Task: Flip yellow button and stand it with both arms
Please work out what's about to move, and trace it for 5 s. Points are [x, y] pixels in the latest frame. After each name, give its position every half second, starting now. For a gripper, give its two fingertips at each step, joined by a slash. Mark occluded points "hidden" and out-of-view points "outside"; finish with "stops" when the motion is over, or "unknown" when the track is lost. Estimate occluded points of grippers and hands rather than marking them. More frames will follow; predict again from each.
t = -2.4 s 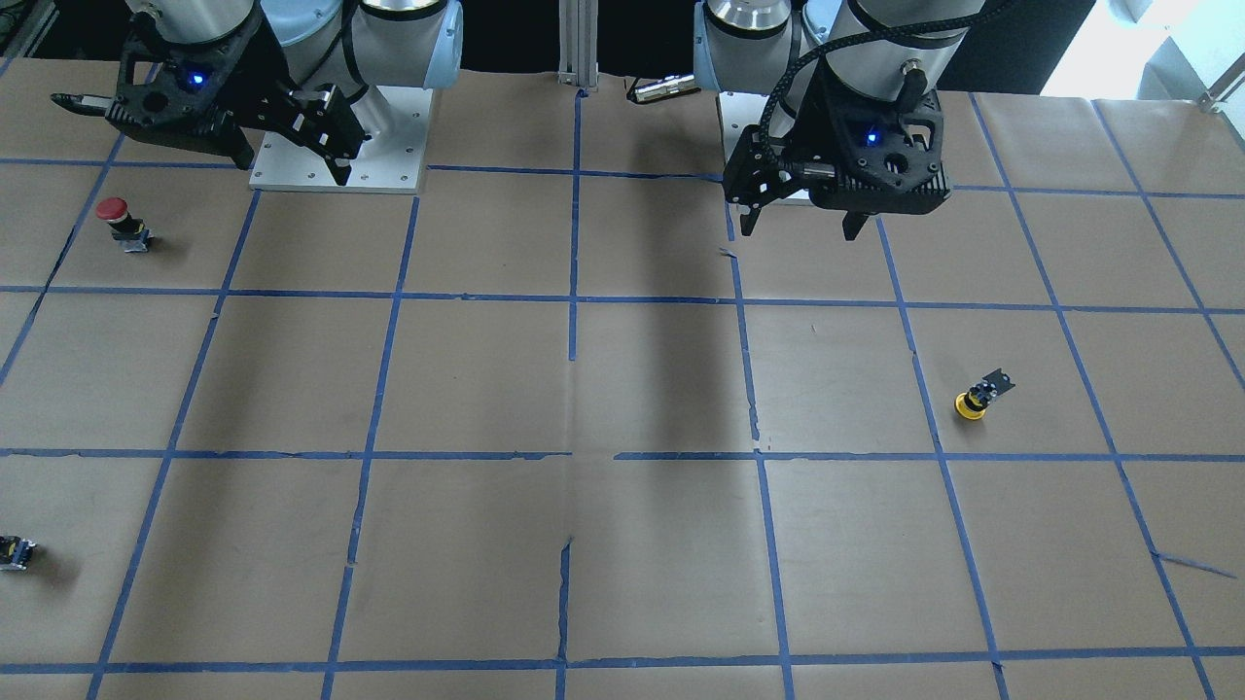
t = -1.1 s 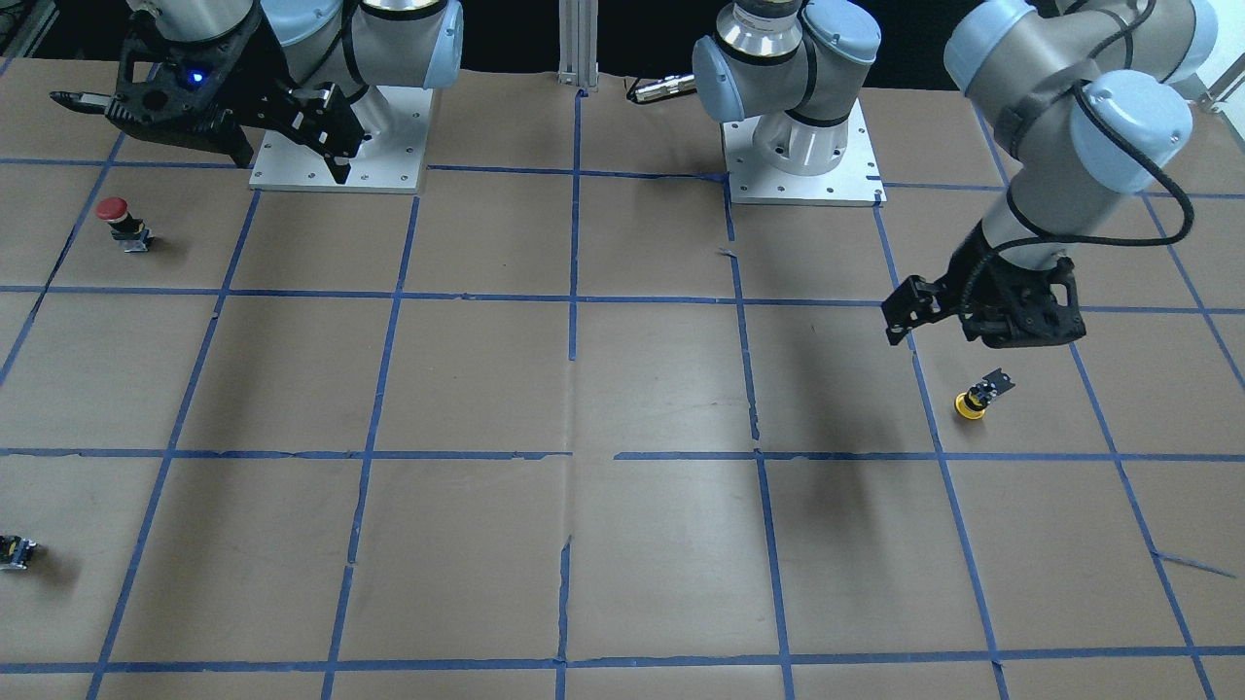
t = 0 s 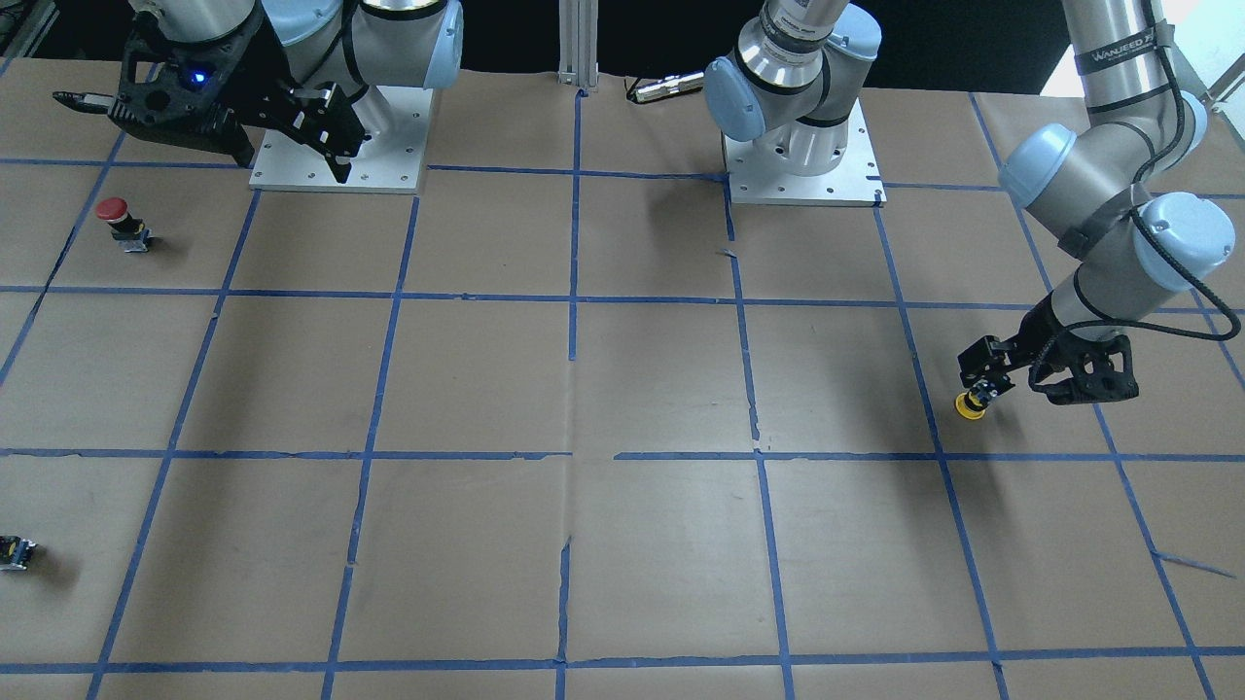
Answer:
yellow push button: [982, 395] [966, 395] [946, 394] [806, 358] [665, 322] [587, 279] [530, 233] [474, 187] [453, 171] [450, 172] [435, 178]
robot's left gripper: [1028, 376]/[965, 381] [1015, 379]/[968, 382] [969, 380]/[944, 379] [845, 357]/[832, 350] [689, 323]/[684, 310] [536, 249]/[538, 226] [476, 194]/[486, 164] [466, 182]/[477, 150] [466, 181]/[477, 149] [466, 181]/[477, 149] [469, 189]/[491, 129]
robot's right gripper: [340, 173]/[251, 159] [341, 174]/[252, 160] [341, 174]/[253, 160] [350, 176]/[265, 160] [372, 183]/[317, 157] [408, 187]/[374, 159] [392, 199]/[373, 167] [402, 184]/[388, 153] [433, 181]/[414, 151] [439, 180]/[428, 164] [435, 180]/[426, 166]

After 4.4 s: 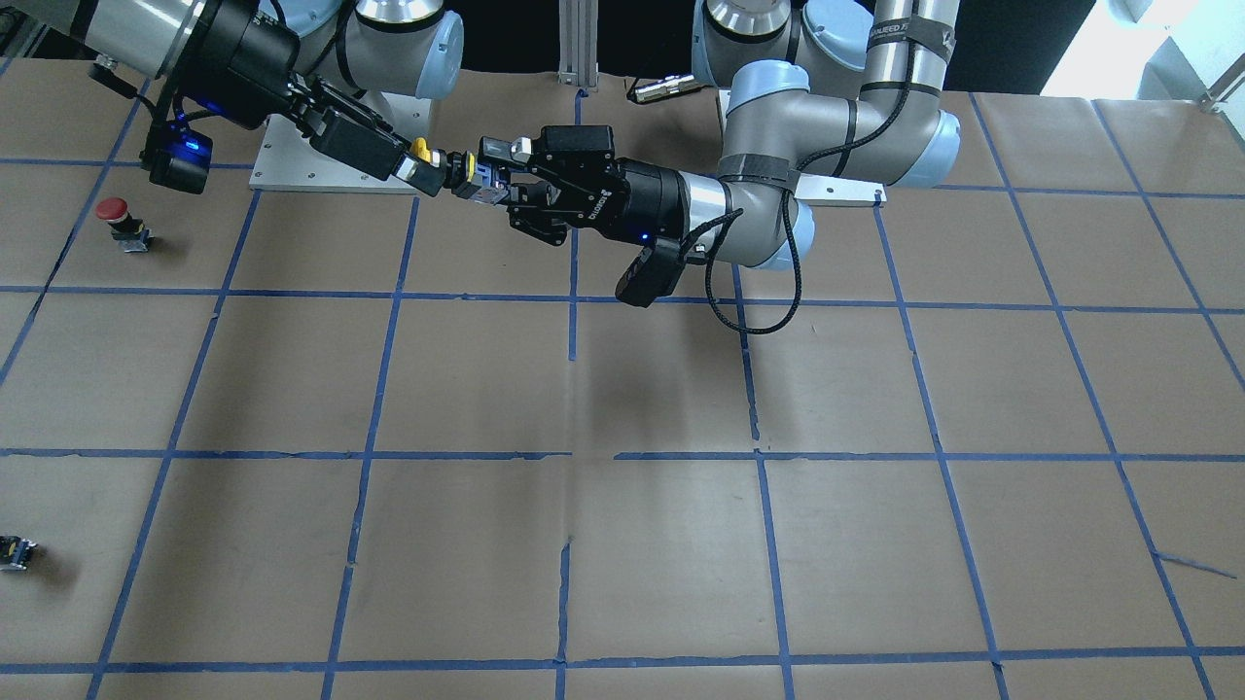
yellow push button: [453, 171] [439, 177] [422, 183] [314, 214] [234, 232] [157, 247] [81, 264] [59, 298] [52, 336] [58, 355] [66, 369]
robot's left gripper: [466, 181]/[477, 149] [467, 185]/[484, 138] [480, 193]/[483, 125] [545, 242]/[500, 182] [664, 276]/[588, 244] [811, 264]/[723, 261] [853, 265]/[761, 263] [857, 266]/[766, 267] [865, 267]/[776, 272] stops
robot's right gripper: [438, 181]/[426, 162] [437, 179]/[428, 165] [399, 191]/[389, 177] [301, 216]/[279, 209] [219, 220]/[183, 225] [165, 242]/[127, 251] [75, 260]/[40, 258] [64, 296]/[34, 286] [45, 346]/[20, 331] [46, 365]/[24, 347] [53, 381]/[33, 362]

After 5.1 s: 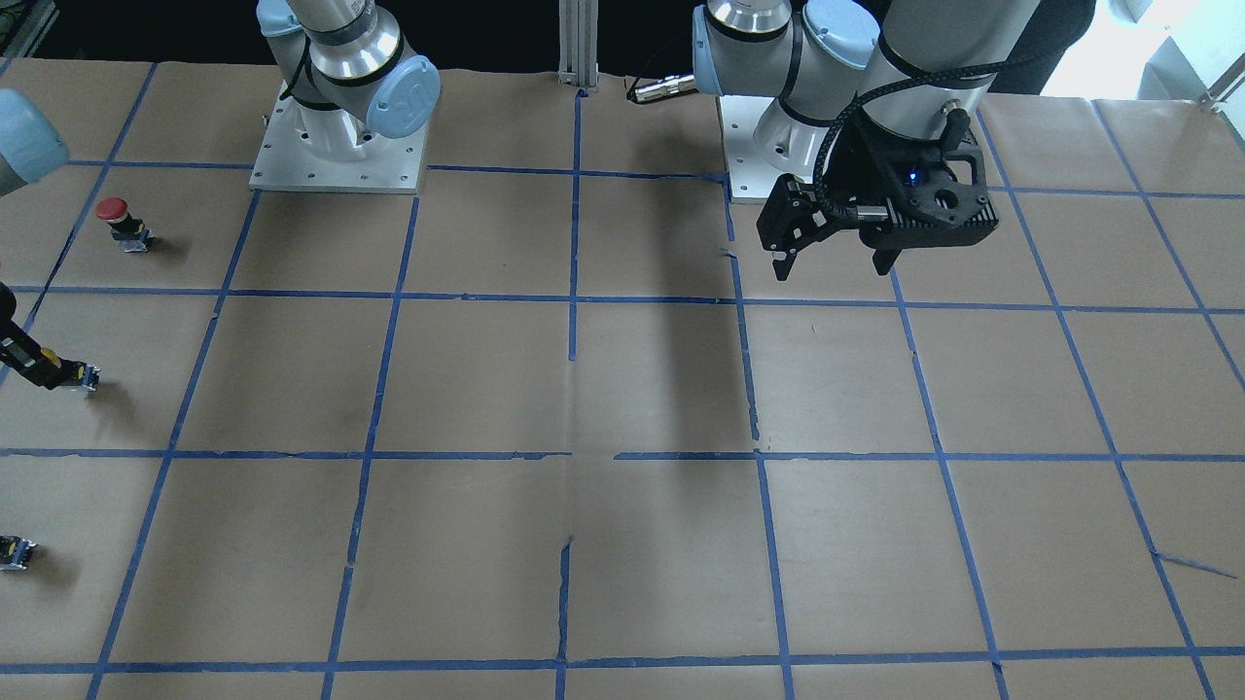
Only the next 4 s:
robot's right gripper: [55, 381]/[35, 362] [64, 386]/[35, 357] [62, 381]/[23, 347] [65, 324]/[4, 289] [144, 219]/[57, 196] [289, 183]/[195, 169] [336, 187]/[245, 179] [351, 192]/[259, 186] [351, 193]/[260, 189]

